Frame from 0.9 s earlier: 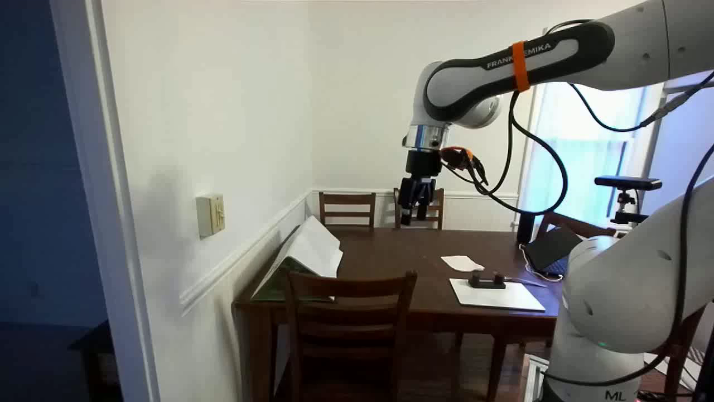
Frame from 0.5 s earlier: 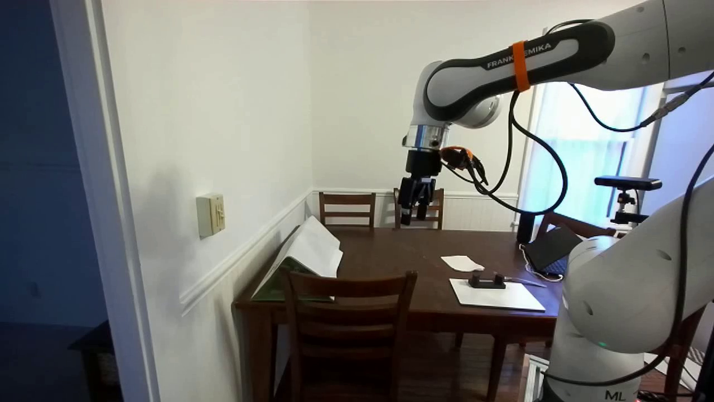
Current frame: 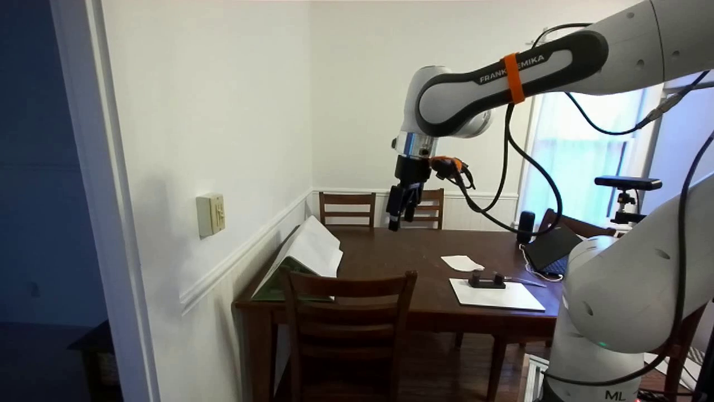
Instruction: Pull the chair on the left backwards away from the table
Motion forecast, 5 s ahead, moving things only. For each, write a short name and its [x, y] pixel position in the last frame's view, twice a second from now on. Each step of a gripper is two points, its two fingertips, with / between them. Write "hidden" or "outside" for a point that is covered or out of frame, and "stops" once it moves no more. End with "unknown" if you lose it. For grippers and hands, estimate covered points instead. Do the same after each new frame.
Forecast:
gripper: [407, 221]/[393, 229] [384, 232]/[372, 251] [372, 252]/[365, 274] [369, 257]/[360, 277] [354, 262]/[348, 284] [348, 273]/[343, 294] [345, 286]/[340, 306] [345, 288]/[340, 306] [345, 290]/[341, 306] [347, 293]/[344, 308] [347, 301]/[346, 316]

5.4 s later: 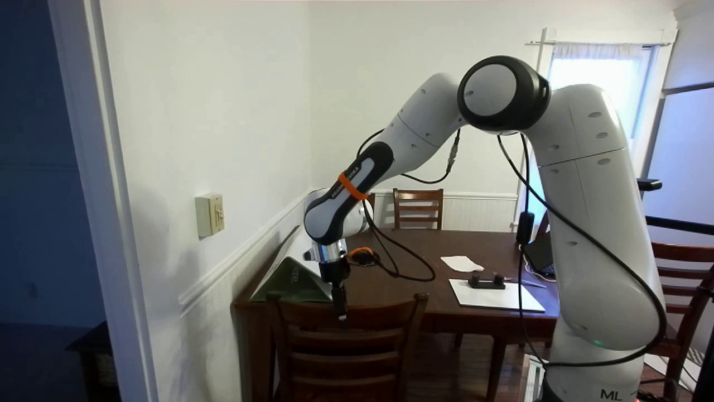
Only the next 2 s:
dark wooden ladder-back chair: [346, 349] [341, 358] [337, 364] stops
gripper: [346, 314]/[345, 327] [340, 333]/[339, 343] [336, 347]/[332, 356] [322, 335]/[315, 344] [313, 279]/[306, 290]

